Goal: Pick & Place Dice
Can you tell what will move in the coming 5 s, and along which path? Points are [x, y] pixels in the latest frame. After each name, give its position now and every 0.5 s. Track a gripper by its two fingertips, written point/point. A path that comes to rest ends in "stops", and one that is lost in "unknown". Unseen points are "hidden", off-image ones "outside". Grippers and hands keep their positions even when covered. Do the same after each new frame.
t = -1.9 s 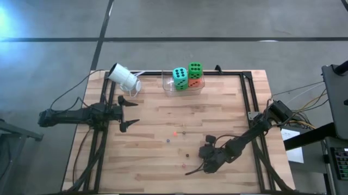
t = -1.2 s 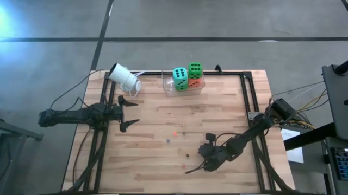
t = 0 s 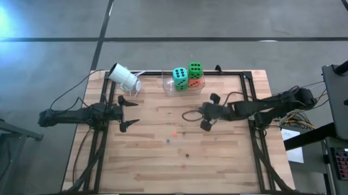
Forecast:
robot's right gripper: [198, 111]/[198, 109] [199, 97]/[199, 95] [201, 83]/[202, 82] [198, 84]/[199, 83] [193, 84]/[195, 82] [193, 86]/[196, 82] [192, 87]/[196, 82] [194, 95]/[196, 90] [191, 120]/[190, 114] [184, 124]/[183, 118] [183, 126]/[182, 120]

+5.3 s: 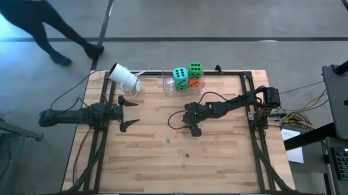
robot's right gripper: [183, 127]/[182, 122] [182, 128]/[181, 123] [182, 126]/[182, 125] [182, 125]/[182, 123] [186, 104]/[186, 103] [193, 87]/[193, 86] [194, 86]/[195, 83] [193, 87]/[195, 82] [195, 90]/[197, 85] [190, 107]/[190, 101] [188, 126]/[188, 120]

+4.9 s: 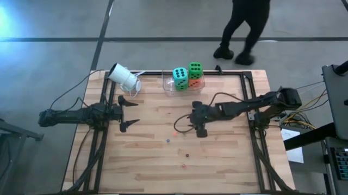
robot's left gripper: [139, 105]/[140, 120] [139, 105]/[140, 120] [139, 105]/[140, 120] [139, 105]/[140, 120] [139, 105]/[140, 120] [139, 105]/[140, 120] [139, 105]/[140, 120] [139, 106]/[140, 119] [139, 107]/[140, 120] [139, 113]/[139, 117] [139, 115]/[139, 115]
robot's right gripper: [188, 125]/[187, 119] [184, 134]/[185, 128] [182, 135]/[184, 129] [183, 134]/[184, 129] [183, 131]/[184, 130] [187, 114]/[187, 113] [192, 100]/[193, 99] [192, 100]/[193, 98] [190, 98]/[191, 97] [191, 94]/[192, 93] [195, 87]/[196, 86]

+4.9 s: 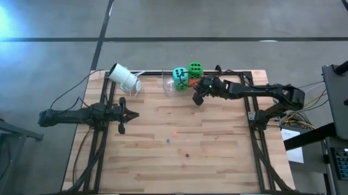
robot's left gripper: [139, 115]/[139, 115] [139, 114]/[139, 114] [139, 114]/[139, 114] [139, 114]/[139, 114] [139, 114]/[139, 114] [139, 114]/[139, 114] [139, 113]/[139, 113] [140, 110]/[140, 111] [152, 120]/[152, 120] [160, 131]/[160, 131] [166, 134]/[165, 138]
robot's right gripper: [194, 88]/[195, 87] [194, 86]/[196, 84] [195, 87]/[198, 83] [197, 88]/[201, 84] [199, 88]/[202, 84] [198, 88]/[201, 84] [195, 98]/[197, 93] [197, 111]/[199, 106] [196, 123]/[197, 118] [197, 125]/[197, 121] [197, 126]/[197, 121]

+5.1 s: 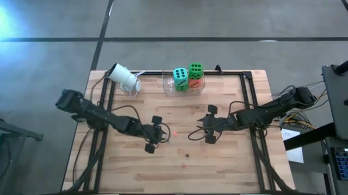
robot's left gripper: [167, 135]/[166, 139] [170, 141]/[168, 145] [169, 139]/[168, 143] [170, 139]/[168, 142] [170, 139]/[168, 142] [169, 140]/[168, 142] [173, 134]/[173, 135] [177, 99]/[177, 100] [173, 89]/[173, 90] [172, 83]/[174, 88] [173, 80]/[175, 86]

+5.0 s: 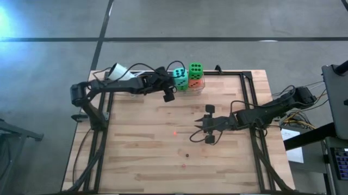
robot's left gripper: [173, 79]/[175, 86] [169, 101]/[170, 108] [165, 127]/[164, 134] [163, 137]/[161, 144] [160, 145]/[158, 153] [160, 145]/[158, 153] [159, 140]/[158, 148] stops
robot's right gripper: [195, 125]/[195, 122] [196, 134]/[195, 132] [195, 145]/[195, 144] [194, 156]/[194, 156] [193, 160]/[193, 160] [190, 156]/[190, 153] [186, 159]/[186, 153] [187, 158]/[187, 152] [187, 157]/[187, 153] [185, 147]/[185, 146] [188, 115]/[188, 113]

